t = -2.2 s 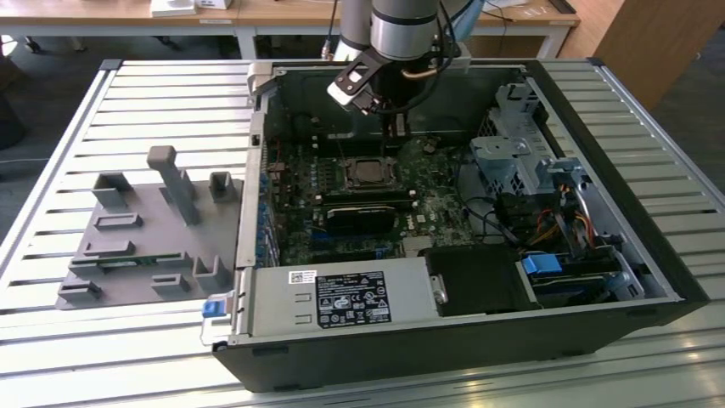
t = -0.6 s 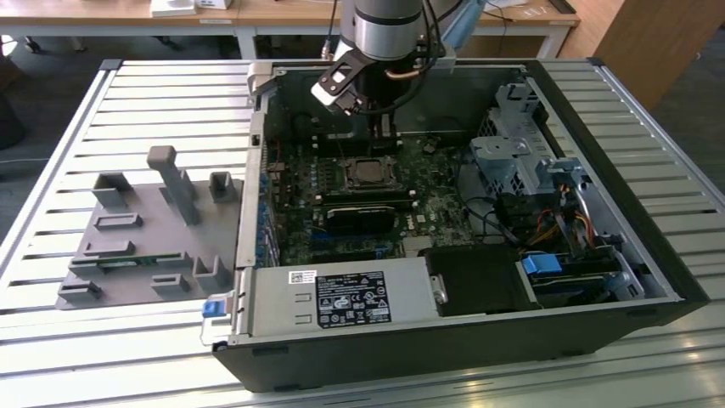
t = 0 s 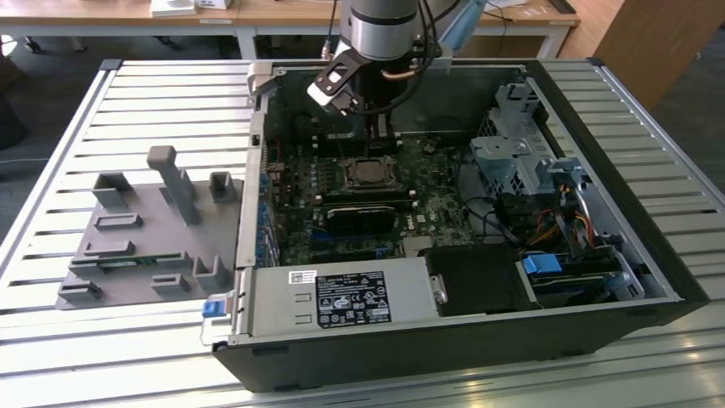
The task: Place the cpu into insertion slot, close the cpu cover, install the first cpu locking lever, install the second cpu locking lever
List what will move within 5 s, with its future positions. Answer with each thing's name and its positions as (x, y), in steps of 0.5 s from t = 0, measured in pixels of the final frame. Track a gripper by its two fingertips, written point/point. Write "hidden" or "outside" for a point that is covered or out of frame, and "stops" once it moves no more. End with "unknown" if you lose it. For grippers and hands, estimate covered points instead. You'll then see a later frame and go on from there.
gripper: (373, 163)/(373, 163) (372, 163)/(372, 163) (371, 163)/(371, 163) (370, 163)/(370, 163) (369, 163)/(369, 163) (369, 163)/(369, 163) (369, 161)/(369, 161) (370, 155)/(370, 154) (371, 145)/(371, 145) stops

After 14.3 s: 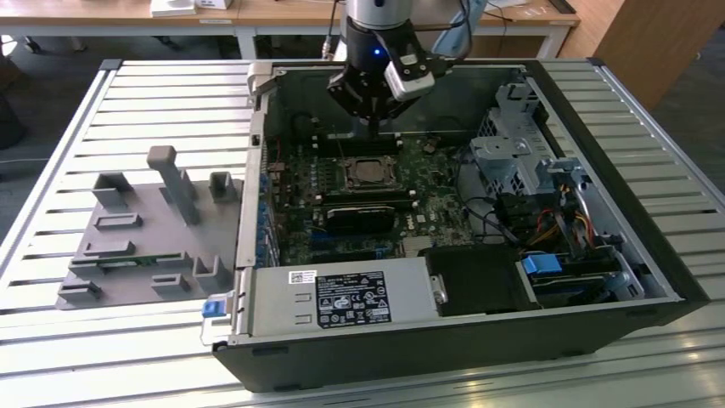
gripper: (372, 144)/(372, 144) (372, 144)/(372, 144) (372, 144)/(372, 144) (370, 144)/(370, 144) (361, 145)/(361, 145) (353, 146)/(353, 146) (343, 147)/(342, 147) (337, 148)/(337, 148) (331, 149)/(330, 149) stops

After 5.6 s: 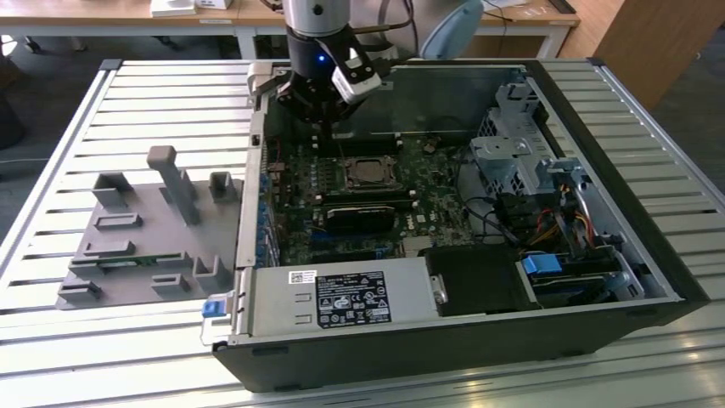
metal cpu locking lever: (340, 148) (340, 148) (340, 148) (340, 148) (340, 148) (340, 148) (342, 148) (350, 148) (362, 150) stops
gripper: (327, 148)/(326, 148) (326, 147)/(326, 147) (326, 148)/(326, 148) (326, 147)/(326, 147) (326, 146)/(326, 146) (328, 144)/(327, 144) (332, 144)/(332, 144) (339, 144)/(339, 144) (349, 144)/(349, 144) (356, 144)/(356, 144) (356, 142)/(356, 142)

